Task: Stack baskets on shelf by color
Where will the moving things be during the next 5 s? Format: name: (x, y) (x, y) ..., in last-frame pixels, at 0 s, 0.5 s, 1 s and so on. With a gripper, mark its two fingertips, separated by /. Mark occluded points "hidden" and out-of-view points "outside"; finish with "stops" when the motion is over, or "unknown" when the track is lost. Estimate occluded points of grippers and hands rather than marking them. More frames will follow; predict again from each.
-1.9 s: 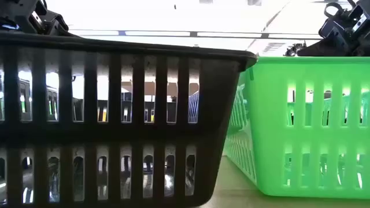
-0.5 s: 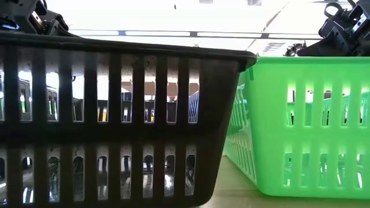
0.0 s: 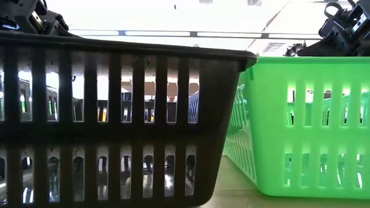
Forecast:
robot's right gripper: (297, 56)/(293, 62) (297, 56)/(293, 62) (296, 55)/(292, 62) (287, 33)/(285, 41) (284, 9)/(283, 17) (264, 18)/(264, 25) (262, 43)/(260, 49) (263, 84)/(263, 88) (261, 107)/(261, 109) (265, 119)/(265, 120) (268, 109)/(268, 109)

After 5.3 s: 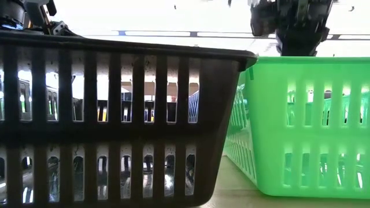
green plastic basket: hidden (246, 43) (227, 28) (232, 26) (241, 37) (234, 51) hidden hidden hidden hidden hidden
robot's right gripper: (282, 84)/(282, 84) (254, 27)/(254, 27) (236, 20)/(236, 20) (242, 15)/(242, 15) (249, 32)/(249, 32) (240, 53)/(240, 53) (239, 64)/(239, 64) (239, 65)/(239, 65) (239, 69)/(239, 69) (238, 68)/(237, 67) (239, 67)/(238, 65)

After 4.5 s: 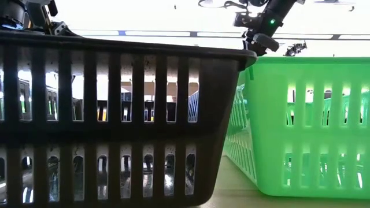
robot's left gripper: (100, 56)/(98, 46) (100, 56)/(98, 47) (98, 33)/(96, 24) (92, 37)/(91, 31) (87, 36)/(84, 28) (32, 24)/(19, 10) outside outside stops
robot's right gripper: (238, 68)/(237, 67) (239, 67)/(238, 65) (234, 57)/(234, 55) (226, 35)/(227, 34) (225, 32)/(226, 32) (225, 32)/(227, 32) (225, 32)/(227, 32) (225, 32)/(227, 32) (226, 32)/(228, 33) (228, 35)/(230, 36) (228, 35)/(230, 36)

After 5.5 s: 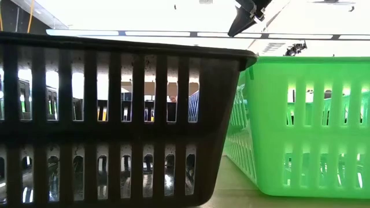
yellow plastic basket: hidden hidden hidden (16, 18) (58, 17) (107, 23) (132, 35) (139, 43) hidden (142, 68) (142, 68)
robot's left gripper: outside outside outside outside outside (107, 10)/(107, 10) (134, 35)/(134, 35) (139, 49)/(139, 49) (141, 61)/(141, 61) (141, 68)/(141, 68) (141, 68)/(140, 69)
robot's right gripper: (228, 35)/(230, 36) (228, 35)/(230, 36) (227, 35)/(229, 35) (226, 26)/(226, 27) (225, 20)/(226, 21) stops

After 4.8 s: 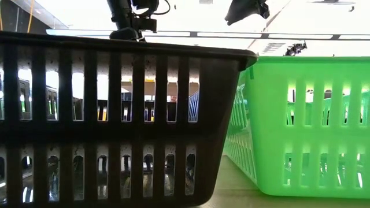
black plastic basket: hidden hidden hidden hidden hidden hidden hidden hidden hidden (191, 88) (186, 49)
robot's left gripper: (141, 69)/(140, 69) (141, 68)/(140, 69) (141, 67)/(140, 68) (137, 53)/(137, 53) (130, 21)/(131, 16) (122, 12)/(121, 5) (122, 12)/(122, 5) (122, 12)/(121, 5) (123, 12)/(121, 6) (118, 16)/(116, 9) (118, 17)/(116, 10)
robot's right gripper: (225, 20)/(227, 23) (225, 20)/(227, 23) (224, 17)/(226, 21) (217, 5)/(221, 16) (191, 14)/(195, 25) (186, 72)/(189, 79) (188, 105)/(192, 107) (190, 118)/(194, 119) (194, 118)/(194, 118) (193, 79)/(193, 79) (198, 27)/(198, 27)

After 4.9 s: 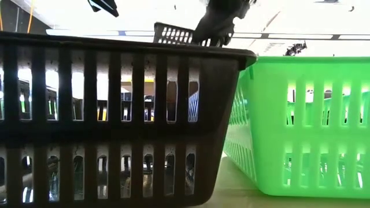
black plastic basket: (187, 55) (182, 24) (182, 20) hidden hidden hidden hidden hidden hidden hidden hidden
robot's left gripper: (118, 16)/(116, 10) (118, 17)/(117, 11) (118, 18)/(118, 11) (116, 19)/(119, 12) (105, 32)/(110, 26) (95, 35)/(102, 31) (85, 41)/(92, 38) (84, 40)/(91, 37) (83, 40)/(91, 36) (64, 44)/(74, 41) (28, 62)/(43, 61)
robot's right gripper: (196, 37)/(196, 37) (192, 6)/(192, 6) (189, 13)/(189, 13) (194, 34)/(194, 34) (197, 50)/(197, 50) (195, 65)/(195, 65) (197, 68)/(197, 67) (194, 65)/(194, 64) (191, 61)/(192, 60) (190, 47)/(190, 47) (190, 47)/(190, 46)

